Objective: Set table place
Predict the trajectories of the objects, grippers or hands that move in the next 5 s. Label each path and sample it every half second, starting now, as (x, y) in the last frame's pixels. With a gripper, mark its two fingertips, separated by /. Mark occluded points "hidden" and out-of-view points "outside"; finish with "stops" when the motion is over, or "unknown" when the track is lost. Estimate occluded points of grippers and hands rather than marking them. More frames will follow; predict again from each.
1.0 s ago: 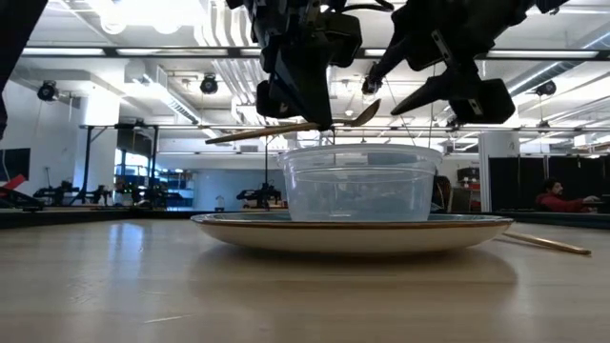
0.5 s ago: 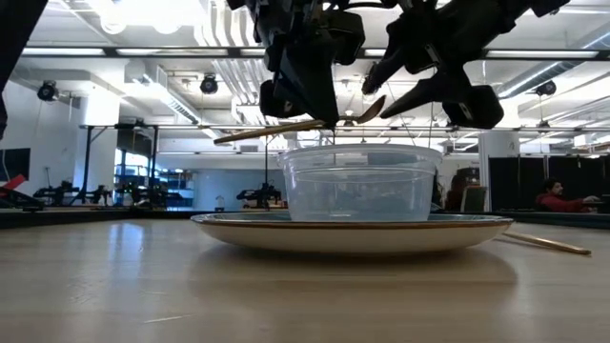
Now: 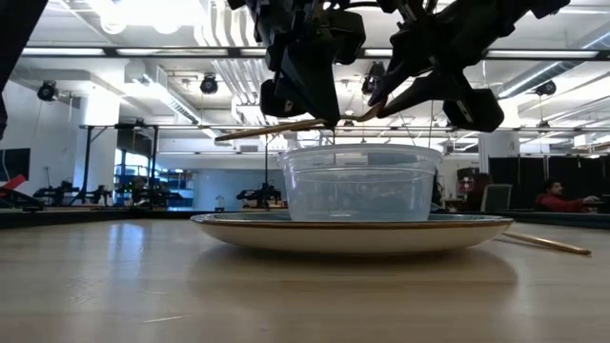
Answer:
gold spoon: (308, 125) (317, 132) (324, 142) (344, 159) (367, 178) (364, 185) (364, 185) (355, 184) (341, 184) (325, 184) (312, 185)
clear plastic container: (360, 183) (360, 183) (361, 183) (368, 180) (382, 178) (388, 184) (388, 184) (381, 183) (369, 182) (351, 181) (337, 181)
robot's left gripper: (334, 123)/(334, 123) (323, 115)/(325, 111) (320, 114)/(322, 110) (320, 114)/(322, 111) (318, 119)/(320, 115) (317, 127)/(319, 124) (315, 128)/(317, 125) (290, 151)/(292, 149) (267, 171)/(269, 170) (255, 166)/(256, 165) (234, 152)/(235, 151)
robot's right gripper: (371, 108)/(376, 115) (391, 131)/(391, 131) (399, 146)/(400, 147) (396, 144)/(405, 153) (416, 159)/(430, 170) (397, 131)/(410, 141) (443, 185)/(443, 185) (428, 184)/(428, 184) (421, 186)/(422, 187) (399, 188)/(399, 189) (432, 182)/(433, 183)

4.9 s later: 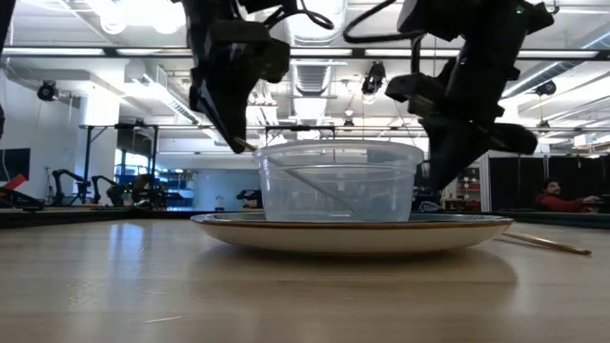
robot's left gripper: (241, 152)/(243, 151) (238, 88)/(239, 84) outside outside outside (167, 51)/(165, 46) (146, 139)/(145, 135) (142, 158)/(141, 154) (139, 170)/(138, 166) (135, 183)/(134, 180) (129, 199)/(128, 197)
robot's right gripper: (431, 190)/(432, 190) (418, 101)/(418, 101) outside outside outside outside (499, 23)/(498, 24) stops

